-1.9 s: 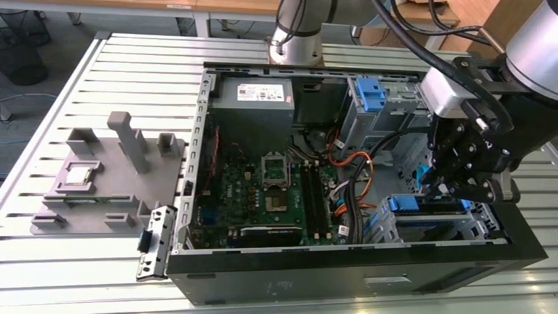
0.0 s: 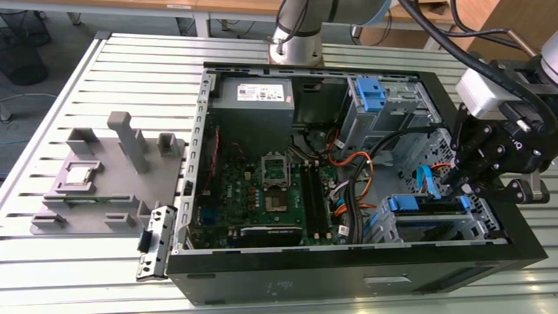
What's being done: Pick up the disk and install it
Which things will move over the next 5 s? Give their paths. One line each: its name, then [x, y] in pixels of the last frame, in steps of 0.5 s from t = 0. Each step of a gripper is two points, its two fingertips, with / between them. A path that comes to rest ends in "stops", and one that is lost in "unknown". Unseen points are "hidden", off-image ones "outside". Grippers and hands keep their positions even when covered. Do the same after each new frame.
gripper: [448, 183]/[452, 192] [448, 183]/[452, 193] [448, 183]/[452, 193] [448, 183]/[452, 193] [449, 182]/[453, 192] [453, 177]/[458, 187] [456, 174]/[461, 184] [457, 174]/[461, 184] [456, 173]/[461, 183] [453, 167]/[458, 176] [450, 161]/[455, 171]

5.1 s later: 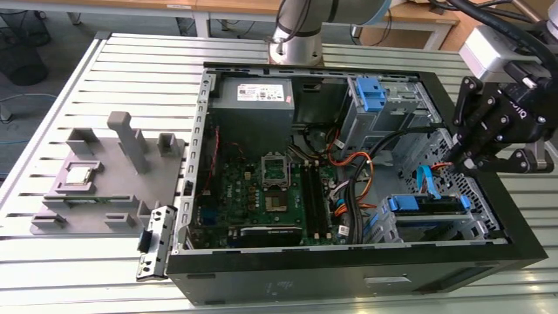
gripper: [449, 160]/[454, 170] [447, 157]/[452, 166] [446, 155]/[451, 164] [447, 155]/[451, 164] [448, 155]/[453, 164] [449, 154]/[454, 163] [457, 154]/[462, 163] [466, 155]/[471, 164] [465, 156]/[470, 165] [463, 156]/[467, 165] [461, 158]/[465, 167]

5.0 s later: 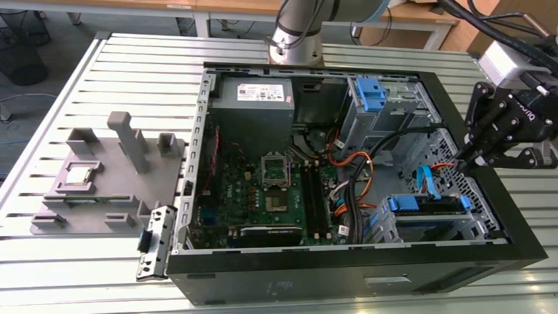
gripper: [461, 158]/[465, 167] [458, 161]/[463, 169] [456, 162]/[460, 170] [449, 162]/[453, 171] [443, 163]/[447, 171] [441, 163]/[445, 171] [442, 164]/[446, 173] [447, 168]/[451, 177] [451, 173]/[456, 182] stops

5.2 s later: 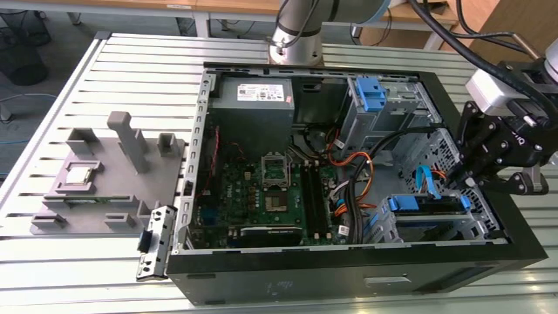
gripper: [451, 177]/[456, 186] [451, 179]/[455, 188] [451, 179]/[455, 188] [451, 179]/[455, 188] [452, 181]/[454, 185] [452, 181]/[454, 185] [452, 182]/[454, 186] [453, 185]/[455, 189] [452, 187]/[454, 191] stops

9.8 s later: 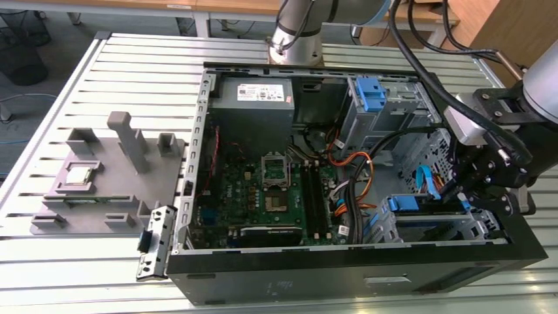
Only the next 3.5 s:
gripper: [447, 194]/[449, 199] [445, 196]/[447, 200] [445, 196]/[447, 200] [444, 194]/[448, 203] [449, 189]/[453, 198] [457, 181]/[462, 190] stops

